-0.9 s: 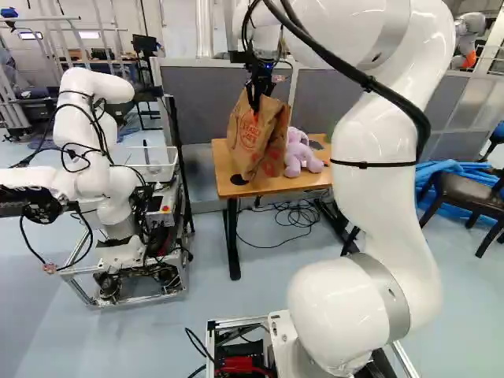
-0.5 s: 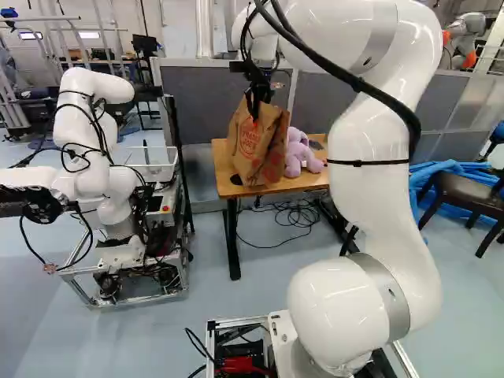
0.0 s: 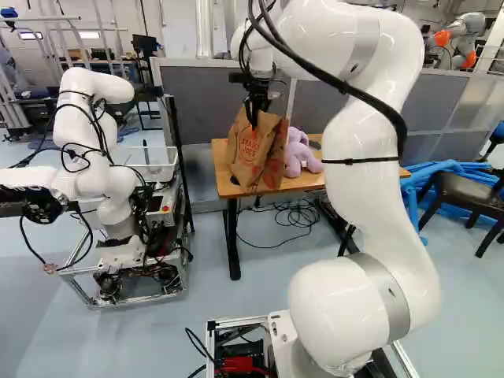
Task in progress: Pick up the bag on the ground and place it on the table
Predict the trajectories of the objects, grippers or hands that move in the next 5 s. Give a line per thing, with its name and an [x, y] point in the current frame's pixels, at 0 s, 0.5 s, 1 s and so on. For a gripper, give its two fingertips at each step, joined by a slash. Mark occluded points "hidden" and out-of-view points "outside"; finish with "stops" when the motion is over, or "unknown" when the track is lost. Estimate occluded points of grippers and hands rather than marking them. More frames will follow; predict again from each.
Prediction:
brown paper bag: [257, 150] [256, 150] [256, 150] [256, 150] [256, 150] [256, 150] [256, 150] [255, 147] [252, 142] [251, 137] [250, 134]
robot's right gripper: [255, 137]/[256, 137] [253, 139]/[255, 139] [245, 136]/[264, 134] [241, 126]/[269, 122] [241, 117]/[270, 114] [241, 108]/[271, 105] [241, 102]/[271, 100] stops

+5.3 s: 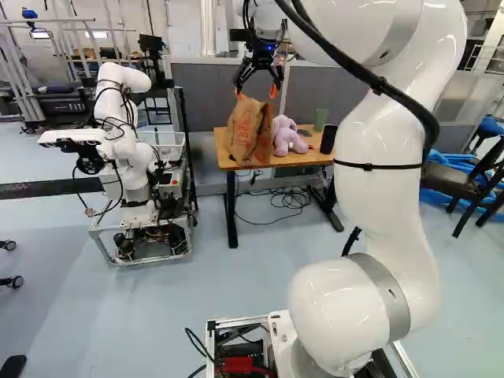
robot's right gripper: [241, 102]/[271, 100] [241, 103]/[271, 100] [242, 106]/[272, 103] [243, 111]/[272, 108] [244, 119]/[273, 115] [246, 128]/[276, 125] [250, 140]/[280, 137] [254, 150]/[284, 148] [257, 159]/[289, 157] [259, 166]/[293, 164] [261, 170]/[295, 169]

